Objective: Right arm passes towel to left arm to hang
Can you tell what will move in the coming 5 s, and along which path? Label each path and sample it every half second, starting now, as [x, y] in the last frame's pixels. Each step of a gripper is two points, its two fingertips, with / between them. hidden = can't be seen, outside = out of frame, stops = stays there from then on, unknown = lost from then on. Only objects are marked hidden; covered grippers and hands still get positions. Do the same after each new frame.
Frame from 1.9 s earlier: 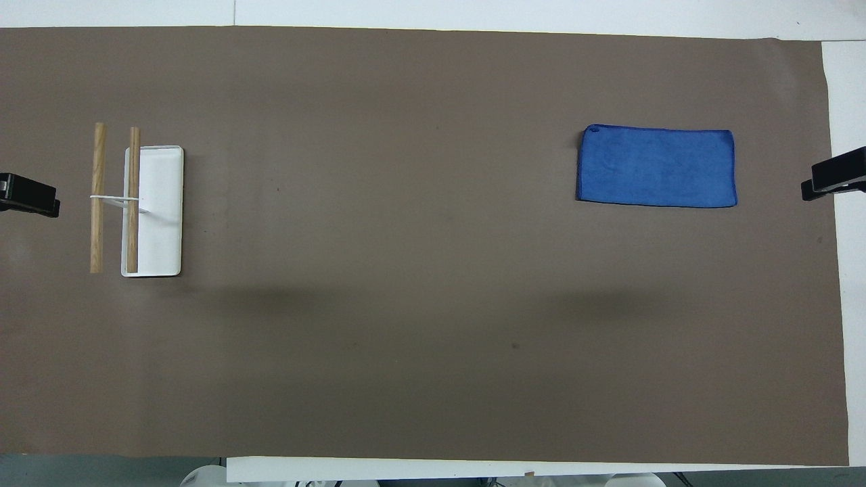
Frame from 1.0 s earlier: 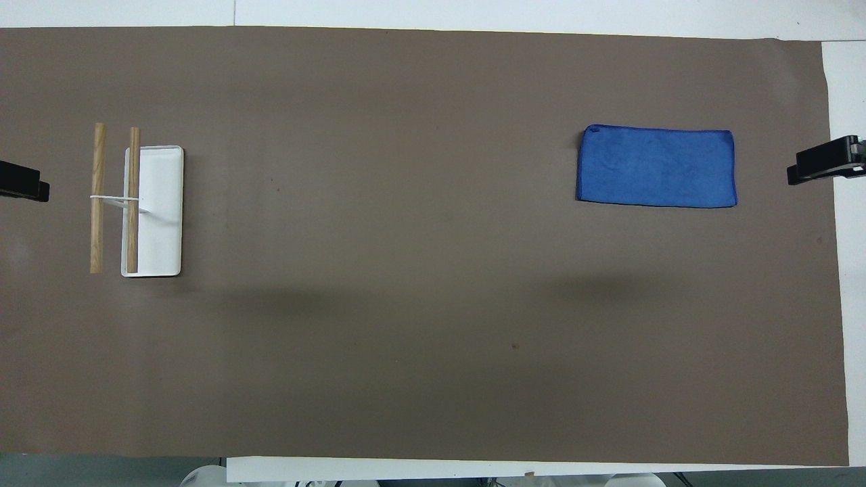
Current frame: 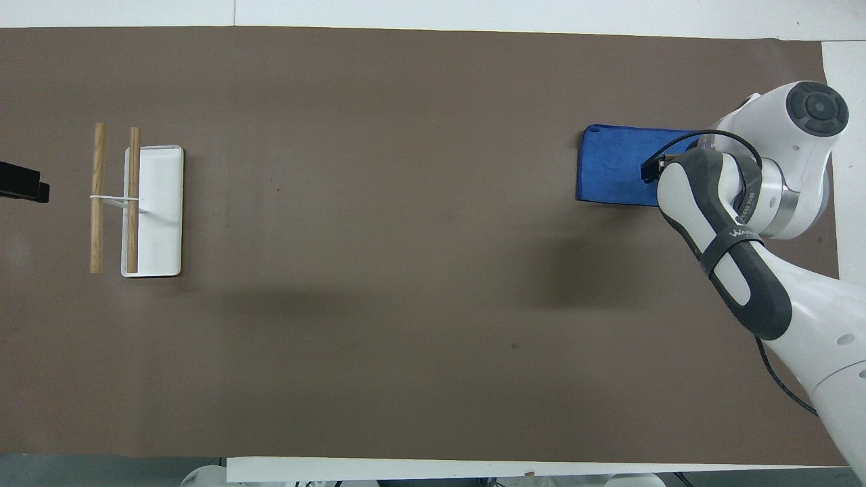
blue towel: [656, 166] [656, 166] [659, 169] [644, 167] [600, 161] [511, 164] [402, 163] [328, 163] stops
robot's left gripper: [35, 193]/outside [35, 193]/outside [35, 193]/outside [35, 193]/outside [36, 194]/outside [29, 202]/outside [94, 138]/[29, 181] [218, 83]/[191, 155] [265, 111]/[251, 160] [286, 146]/[271, 186] [286, 139]/[278, 166]
robot's right gripper: [693, 176]/[646, 177] [688, 187]/[644, 188] [681, 188]/[648, 189] [664, 189]/[660, 189] [637, 169]/[634, 168] [528, 153]/[525, 151] [426, 138]/[423, 133] [342, 144]/[341, 138] stops

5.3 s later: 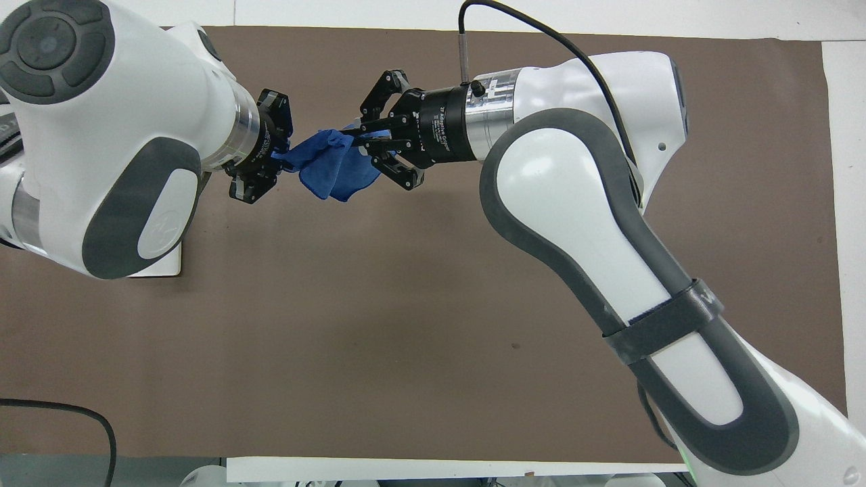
blue towel: [329, 164] [329, 160] [309, 163] [296, 178] [253, 180] [194, 174] [130, 166] [115, 166] [106, 167] [105, 169] [113, 170]
robot's left gripper: [285, 150]/[282, 161] [278, 140]/[278, 142] [277, 137]/[276, 138] [255, 133]/[254, 135] [196, 152]/[196, 153] [123, 135]/[123, 136] [34, 132]/[33, 133] [4, 140]/[3, 141] outside outside [2, 180]/[1, 180]
robot's right gripper: [344, 142]/[343, 136] [344, 143]/[343, 135] [363, 161]/[348, 112] [524, 154]/[487, 115] [730, 147]/[675, 137] outside/[821, 148] outside/[841, 191] outside/[821, 198] outside/[817, 208] stops

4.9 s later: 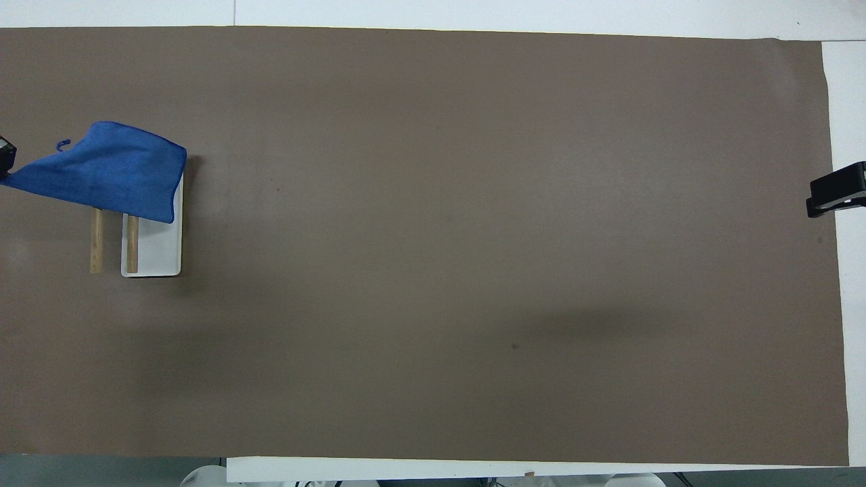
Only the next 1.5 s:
blue towel: [110, 170] [130, 170] stops
robot's left gripper: outside [12, 183]/outside [8, 171]/outside [24, 179]/outside

